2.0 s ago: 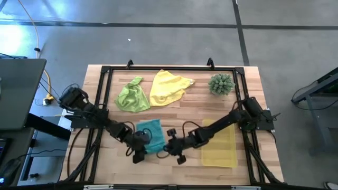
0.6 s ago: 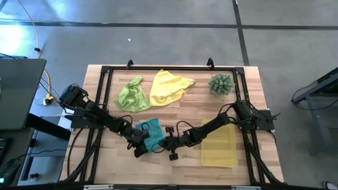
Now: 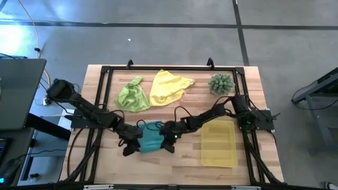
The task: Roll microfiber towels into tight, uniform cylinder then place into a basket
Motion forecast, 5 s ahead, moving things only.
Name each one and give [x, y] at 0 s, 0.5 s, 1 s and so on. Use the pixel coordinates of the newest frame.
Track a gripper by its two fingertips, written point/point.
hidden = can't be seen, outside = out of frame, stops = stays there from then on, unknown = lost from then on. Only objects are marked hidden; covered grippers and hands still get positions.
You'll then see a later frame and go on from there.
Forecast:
robot's left gripper: [140, 148]/[139, 152] [144, 146]/[143, 151] [146, 145]/[145, 151] [145, 145]/[145, 151] [145, 146]/[145, 151] [145, 146]/[145, 152] [145, 148]/[145, 154] [145, 149]/[144, 155] [148, 143]/[147, 149] [147, 140]/[146, 147] [147, 140]/[147, 146]
robot's right gripper: [162, 149]/[162, 148] [162, 144]/[162, 144] [161, 142]/[162, 142] [161, 143]/[161, 140] [160, 150]/[158, 146] [160, 146]/[159, 141] [161, 143]/[160, 141] [160, 144]/[160, 144] [161, 142]/[161, 142] [161, 138]/[161, 138] [161, 138]/[162, 135]

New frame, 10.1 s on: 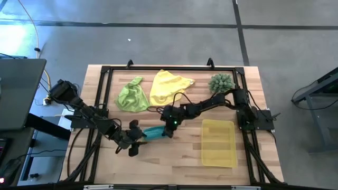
teal microfiber towel: [154, 133] [156, 132] [157, 132] [157, 132] [158, 132] [157, 132] [156, 131] [157, 130] [159, 129] stops
robot's left gripper: [147, 137]/[147, 143] [150, 133]/[150, 139] [150, 135]/[151, 140] [150, 135]/[152, 139] [150, 137]/[152, 142] [151, 136]/[152, 141] [148, 133]/[149, 139] [152, 128]/[152, 134] stops
robot's right gripper: [165, 136]/[165, 136] [164, 134]/[165, 134] [163, 133]/[162, 129] [165, 142]/[163, 137] [164, 131]/[163, 126] [167, 131]/[166, 127] [167, 132]/[167, 132] [167, 131]/[167, 131] [165, 131]/[165, 129] [160, 132]/[159, 127] [159, 134]/[158, 127]

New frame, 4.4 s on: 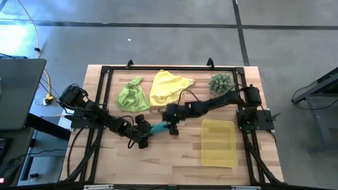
teal microfiber towel: [160, 128] [161, 127] [162, 127] [163, 127] [188, 125] [213, 130] [215, 132] [211, 132] [209, 129] stops
yellow plastic basket: [219, 143] [219, 143] [219, 143] [219, 143] [219, 143] [219, 143] [218, 143] [215, 142] [213, 142] stops
robot's right gripper: [162, 128]/[162, 123] [158, 134]/[157, 127] [160, 131]/[160, 127] [166, 128]/[166, 127] [192, 126]/[192, 125] [216, 130]/[216, 129] [216, 132]/[216, 132] [211, 133]/[211, 132] [207, 129]/[207, 129] [207, 128]/[207, 126] [209, 132]/[210, 126]

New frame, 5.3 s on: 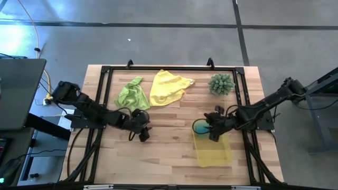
yellow microfiber towel: [168, 88] [168, 88] [168, 88] [167, 107] [160, 120] [156, 120] [154, 119] [153, 119] [153, 119] [152, 120] [153, 122]
robot's left gripper: [151, 122]/[152, 127] [157, 97]/[160, 101] [156, 103]/[158, 107] [153, 124]/[154, 129] [137, 127]/[137, 133] [143, 128]/[144, 134] [156, 132]/[157, 138] [161, 134]/[162, 140] [163, 136]/[163, 137] [159, 136]/[159, 136] [156, 143]/[156, 143]
robot's right gripper: [204, 126]/[205, 120] [196, 112]/[199, 107] [191, 105]/[195, 102] [181, 114]/[184, 110] [178, 123]/[177, 117] [171, 130]/[170, 124] [175, 131]/[173, 125] [177, 131]/[176, 125] [177, 134]/[176, 128] [179, 133]/[178, 128] [174, 133]/[174, 129]

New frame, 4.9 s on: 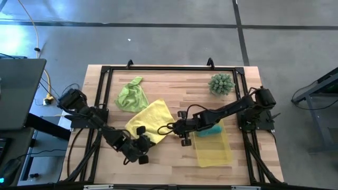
yellow microfiber towel: [152, 122] [157, 122] [159, 122] [158, 122] [158, 122] [158, 120] [151, 113] [145, 102] [149, 105] [159, 132] [163, 142]
robot's left gripper: [156, 144]/[156, 144] [150, 131]/[150, 131] [147, 123]/[147, 123] [146, 120]/[146, 120] [145, 120]/[145, 120] [144, 120]/[144, 120] [140, 108]/[140, 108] [129, 82]/[129, 82] [135, 105]/[135, 105] [140, 147]/[140, 147] [141, 149]/[141, 149]
robot's right gripper: [175, 133]/[175, 129] [172, 133]/[171, 128] [175, 141]/[175, 135] [177, 144]/[177, 137] [178, 142]/[178, 138] [179, 132]/[179, 132] [181, 107]/[181, 107] [172, 85]/[172, 85] [173, 106]/[173, 106] [175, 144]/[175, 144] [180, 145]/[180, 145]

